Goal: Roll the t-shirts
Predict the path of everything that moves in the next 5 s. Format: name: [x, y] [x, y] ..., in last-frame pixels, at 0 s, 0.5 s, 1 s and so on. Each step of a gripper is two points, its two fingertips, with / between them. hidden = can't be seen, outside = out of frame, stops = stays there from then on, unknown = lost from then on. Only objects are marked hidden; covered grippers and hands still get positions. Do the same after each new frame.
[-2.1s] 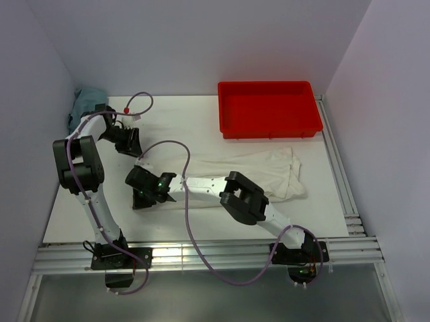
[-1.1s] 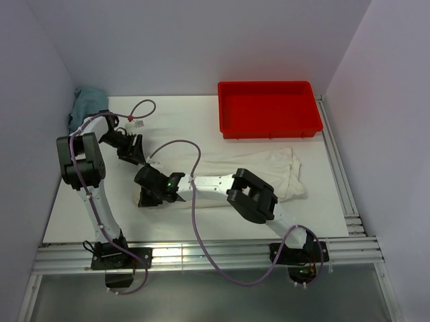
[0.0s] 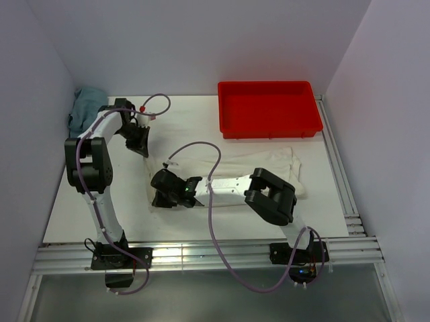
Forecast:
robot's left gripper: [148, 156]/[148, 156] [155, 155]/[156, 155] [155, 151]/[162, 153] [152, 142]/[161, 145] [142, 157]/[150, 158] [150, 164]/[157, 163] [156, 164]/[156, 164] stops
robot's right gripper: [154, 203]/[154, 203] [156, 204]/[156, 204] [160, 205]/[160, 205] [163, 206]/[163, 206] [165, 208]/[165, 208] [165, 207]/[165, 207] [164, 204]/[170, 207] [150, 185]/[155, 186] [151, 193]/[158, 192] [147, 196]/[158, 195] [149, 202]/[161, 200]

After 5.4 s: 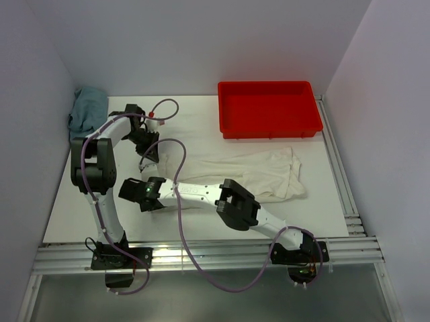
robot's left gripper: [158, 161]/[159, 161] [158, 159]/[159, 159] [158, 149]/[159, 150] [151, 152]/[158, 152] [152, 165]/[159, 165] [152, 175]/[159, 174] [156, 173]/[156, 173] stops
robot's right gripper: [150, 206]/[162, 203] [158, 205]/[158, 205] [158, 207]/[158, 207] [159, 207]/[159, 207] [158, 206]/[158, 206] [158, 205]/[158, 205] [157, 202]/[159, 202] [148, 186]/[157, 187] [151, 185]/[160, 186] [151, 180]/[161, 180] [150, 180]/[160, 180]

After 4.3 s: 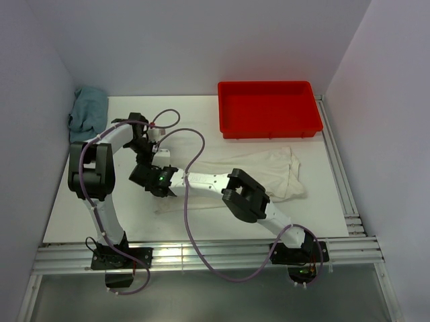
robot's left gripper: [158, 172]/[158, 172] [159, 172]/[159, 172] [159, 172]/[159, 172] [160, 172]/[160, 172] [160, 171]/[161, 171] [158, 162]/[167, 162] [154, 158]/[164, 158] [156, 171]/[165, 171] [161, 171]/[168, 170] [167, 172]/[168, 172] [167, 172]/[167, 172]
robot's right gripper: [153, 183]/[162, 183] [150, 179]/[160, 179] [152, 182]/[161, 182] [154, 182]/[161, 182] [156, 183]/[158, 183] [158, 184]/[158, 184] [162, 185]/[162, 185] [162, 183]/[162, 183] [166, 185]/[166, 185] [169, 184]/[169, 184] [165, 183]/[171, 186]

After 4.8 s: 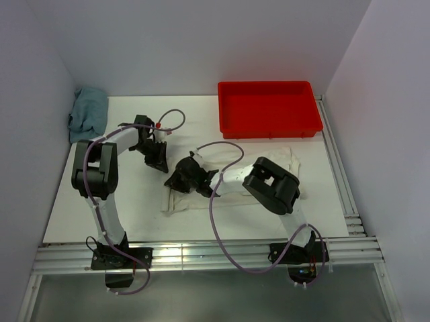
robot's right gripper: [166, 184]/[169, 185] [167, 185]/[174, 187] [158, 176]/[160, 177] [169, 196]/[170, 196] [165, 206]/[166, 206] [161, 195]/[163, 195] [161, 184]/[166, 184] [159, 183]/[170, 182] [159, 183]/[170, 182] [162, 185]/[172, 183] [168, 185]/[170, 185]

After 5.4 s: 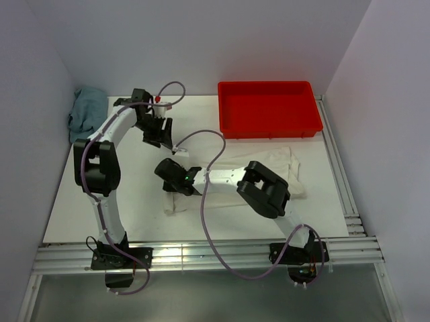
robot's left gripper: [161, 147]/[172, 148] [156, 162]/[165, 162] [161, 171]/[169, 171] [165, 170]/[166, 170] [167, 170]/[167, 170] [167, 169]/[167, 169] stops
robot's right gripper: [166, 186]/[167, 186] [164, 188]/[165, 189] [165, 191]/[165, 191] [165, 191]/[165, 191] [165, 192]/[169, 194] [164, 208]/[171, 209] [174, 220]/[185, 220] [154, 190]/[167, 190] [163, 188]/[174, 187] [158, 187]/[169, 185] [164, 191]/[171, 190]

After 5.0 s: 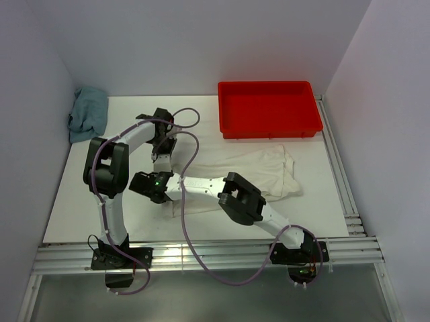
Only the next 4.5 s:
robot's left gripper: [169, 167]/[169, 167] [168, 154]/[179, 156] [160, 161]/[169, 162] [168, 175]/[175, 175] [173, 176]/[173, 176] [171, 173]/[171, 173] [173, 171]/[173, 171] [176, 170]/[176, 170] [176, 171]/[179, 171] [175, 158]/[186, 160]
robot's right gripper: [165, 191]/[171, 190] [169, 192]/[171, 192] [169, 191]/[170, 192] [169, 190]/[170, 191] [165, 188]/[172, 192] [174, 194]/[186, 197] [162, 185]/[175, 184] [169, 190]/[181, 189] [175, 195]/[180, 194] [179, 200]/[181, 201]

